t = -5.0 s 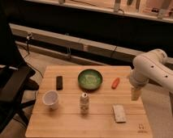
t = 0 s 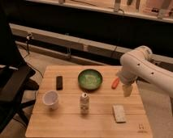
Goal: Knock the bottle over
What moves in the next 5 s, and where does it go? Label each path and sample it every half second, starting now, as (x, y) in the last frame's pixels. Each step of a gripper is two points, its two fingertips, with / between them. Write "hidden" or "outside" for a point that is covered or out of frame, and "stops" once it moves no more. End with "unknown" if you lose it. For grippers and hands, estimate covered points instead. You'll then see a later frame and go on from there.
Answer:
robot's right gripper: (125, 95)/(118, 79) (123, 93)/(117, 81) (118, 89)/(116, 86) (114, 90)/(112, 87) (112, 91)/(110, 88) (109, 91)/(107, 88) (108, 91)/(106, 88) (107, 92)/(104, 89) (105, 92)/(103, 89) (103, 93)/(101, 90) (102, 94)/(99, 91)

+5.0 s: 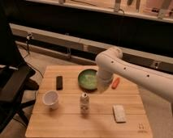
robot's right gripper: (102, 94)/(99, 91) (100, 94)/(98, 92) (99, 95)/(97, 93) (98, 95)/(95, 93) (96, 95)/(93, 93) (95, 96)/(92, 93) (94, 96)/(91, 94) (93, 96)/(90, 94) (92, 96)/(90, 94) stops

